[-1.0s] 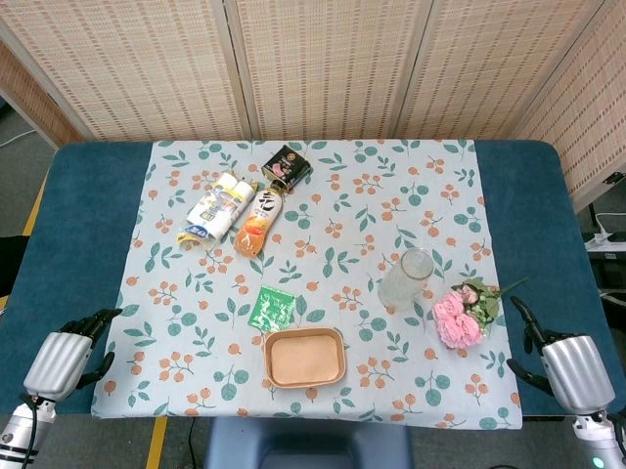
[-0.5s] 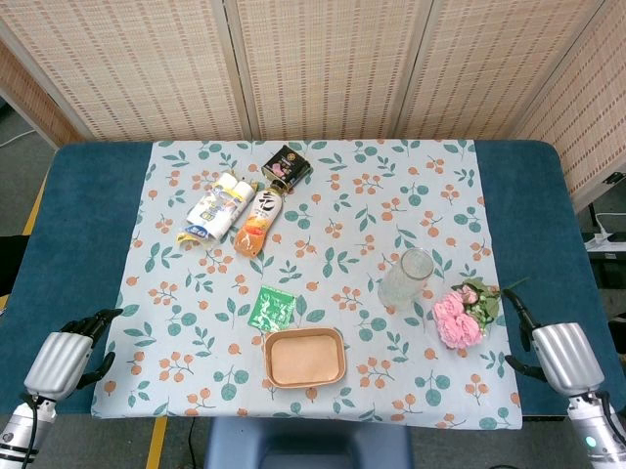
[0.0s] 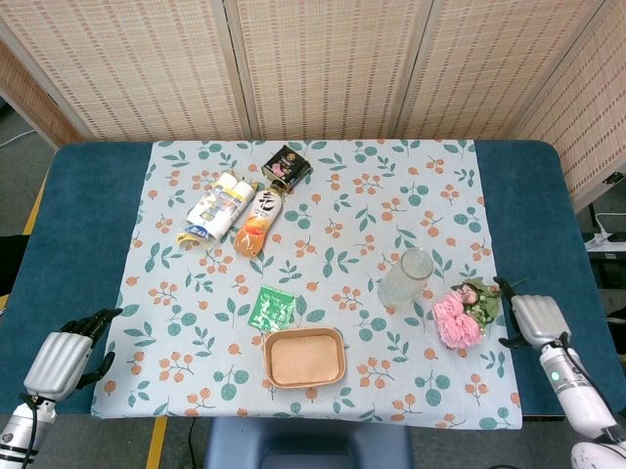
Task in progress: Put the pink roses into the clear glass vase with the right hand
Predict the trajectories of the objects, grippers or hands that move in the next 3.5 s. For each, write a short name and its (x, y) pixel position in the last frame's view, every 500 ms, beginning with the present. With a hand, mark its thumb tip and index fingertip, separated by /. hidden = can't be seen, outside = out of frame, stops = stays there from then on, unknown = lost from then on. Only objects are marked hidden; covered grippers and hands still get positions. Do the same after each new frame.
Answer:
pink rose bouquet: (467, 313) (464, 314) (448, 336) (429, 360) (416, 311) (419, 276) (429, 266) (430, 266)
right robot hand: (501, 341)/(495, 279) (483, 336)/(468, 284) (474, 345)/(456, 305) (462, 359)/(436, 315) (453, 316)/(426, 269) (450, 286)/(428, 243) (454, 283)/(436, 243) (455, 283)/(437, 246)

